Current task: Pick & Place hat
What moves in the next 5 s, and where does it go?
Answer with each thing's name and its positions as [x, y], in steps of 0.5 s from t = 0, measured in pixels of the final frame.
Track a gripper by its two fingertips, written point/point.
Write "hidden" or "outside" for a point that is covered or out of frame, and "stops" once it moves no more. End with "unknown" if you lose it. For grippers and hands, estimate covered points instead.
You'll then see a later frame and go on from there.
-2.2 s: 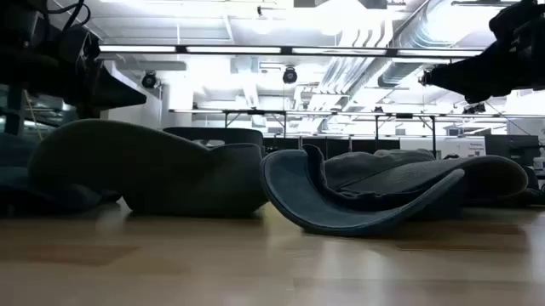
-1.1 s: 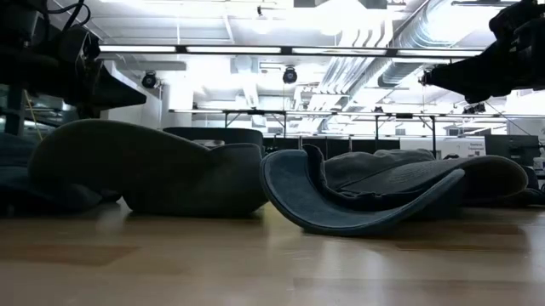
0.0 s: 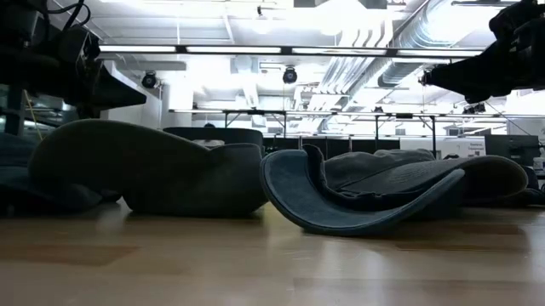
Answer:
robot's left gripper: [147, 101]/[147, 101] [148, 98]/[148, 98] [148, 97]/[148, 97] [148, 95]/[148, 95] [145, 72]/[147, 68] [138, 64]/[143, 42] [138, 59]/[150, 41] [77, 100]/[102, 93] [28, 124]/[61, 127] outside/[65, 137] outside/[55, 156]

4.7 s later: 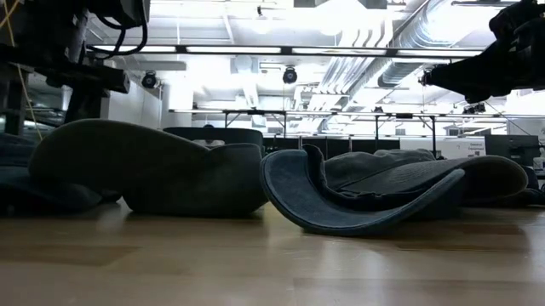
dark blue cap: [34, 174] [34, 174] [34, 174] [34, 177] [34, 178] [34, 175] [40, 157] [50, 126] [68, 107] [121, 93] [183, 86]
olive green cap: [153, 169] [153, 169] [153, 169] [153, 169] [153, 169] [153, 169] [172, 164] [177, 166] [180, 165] [160, 170] [155, 172]
robot's left gripper: outside/[68, 139] outside/[59, 159] outside/[63, 159] outside/[43, 179] [16, 176]/[19, 177] [24, 172]/[24, 172] [34, 129]/[34, 129] [72, 99]/[72, 99] [95, 82]/[95, 82] [129, 66]/[129, 66] [190, 62]/[190, 62]
robot's right gripper: [431, 76]/[426, 79] [431, 75]/[426, 79] [431, 75]/[426, 79] [431, 75]/[426, 79] [431, 74]/[426, 78] [431, 72]/[426, 77] [429, 72]/[425, 82] [429, 71]/[426, 82] [429, 69]/[426, 82] [429, 69]/[426, 82] [427, 67]/[423, 95]

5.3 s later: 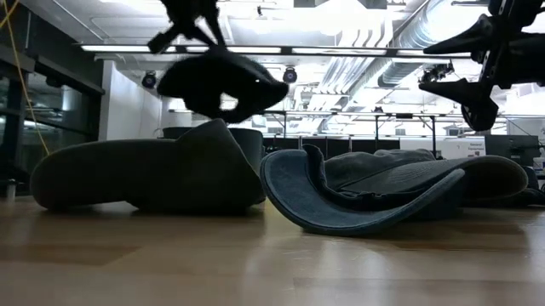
dark blue cap: [221, 82] [267, 80] [292, 71] [304, 70] [306, 65] [305, 65] [311, 70] [318, 76] [318, 98] [313, 101] [302, 123]
robot's left gripper: [231, 60]/[231, 60] [268, 53]/[268, 53] [295, 35]/[295, 35] [298, 35]/[298, 35] [301, 31]/[301, 31] [303, 29]/[303, 29] [303, 29]/[303, 29] [300, 34]/[305, 28] [266, 62]/[279, 52] [286, 39]/[293, 21] [300, 4]/outside
robot's right gripper: [423, 53]/[418, 85] [403, 43]/[402, 75] [353, 44]/[360, 75] [322, 39]/[331, 69] [320, 35]/[328, 64] [320, 41]/[325, 57] [320, 46]/[320, 47] [321, 54]/[321, 55] [324, 76]/[324, 77] [332, 84]/[332, 84] [325, 106]/[325, 107]

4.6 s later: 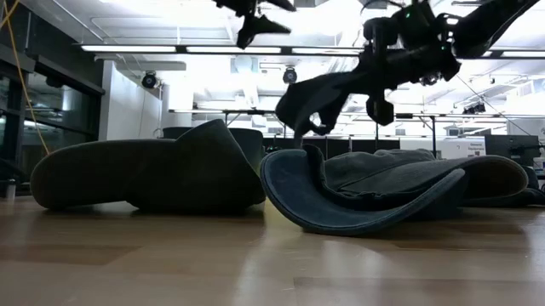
dark blue cap: [313, 102] [300, 128] [305, 151] [308, 158] [311, 159] [313, 160] [313, 162] stops
robot's left gripper: [291, 29]/[297, 10] [300, 2]/outside [300, 3]/outside [300, 4]/outside [300, 5]/outside [299, 6]/outside [297, 11]/outside [296, 14]/outside [296, 14]/outside [292, 20]/outside [292, 20]/outside
robot's right gripper: [333, 88]/[333, 89] [324, 112]/[324, 113] [324, 138]/[324, 139] [324, 132]/[326, 143] [335, 134]/[339, 146] [331, 138]/[339, 154] [330, 137]/[343, 160] [327, 131]/[343, 150] [346, 136]/[364, 147] [343, 138]/[346, 139] [337, 144]/[337, 144]

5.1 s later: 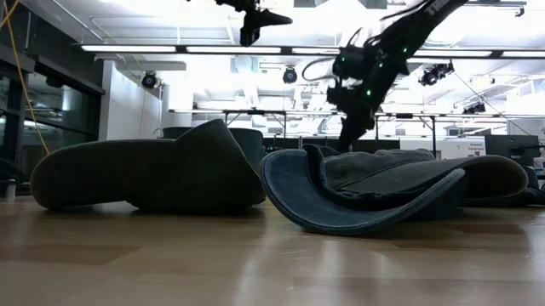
dark blue cap: [310, 164] [300, 170] [294, 173] hidden hidden hidden hidden hidden hidden hidden hidden
robot's left gripper: [292, 21]/outside [292, 21]/outside [293, 20]/outside [294, 18]/outside [294, 19]/outside [292, 21]/outside [284, 41]/[290, 18] [288, 84]/[302, 62] [283, 124]/[304, 105] [287, 129]/[311, 110] [285, 142]/[322, 116]
robot's right gripper: [338, 151]/[338, 151] [323, 164]/[323, 164] [317, 153]/[317, 153] [317, 149]/[317, 149] [322, 135]/[322, 135] [380, 112]/[380, 112] [411, 123]/[411, 123] [421, 121]/[421, 121] [430, 130]/[430, 130] stops

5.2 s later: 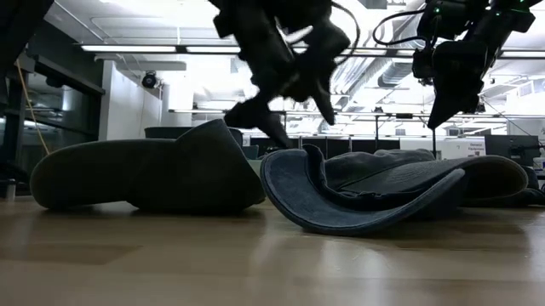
blue denim cap: [359, 193] [359, 193] [349, 194] [336, 176] [328, 142] [321, 104] [322, 80] [336, 78] [349, 75] [356, 71] [365, 65]
gray cap: [424, 177] [424, 177] [421, 175] [416, 174] [415, 161] [414, 145] [421, 144] [440, 163] [458, 183] stops
robot's left gripper: [288, 158]/[327, 132] [284, 172]/[314, 155] [292, 166]/[294, 165] [293, 143]/[294, 143] [286, 78]/[287, 78] [281, 52]/[282, 52] [291, 46]/[291, 46] [305, 44]/[305, 44] [309, 41]/[309, 41] [315, 40]/[315, 39] [326, 35]/[326, 35]
robot's right gripper: [428, 126]/[428, 126] [428, 126]/[428, 126] [428, 126]/[428, 126] [428, 115]/[428, 115] [432, 95]/[432, 95] [428, 81]/[428, 81] [427, 83]/[427, 83] [420, 78]/[420, 78] [421, 72]/[421, 79] [412, 44]/[408, 64] [389, 51]/[388, 68]

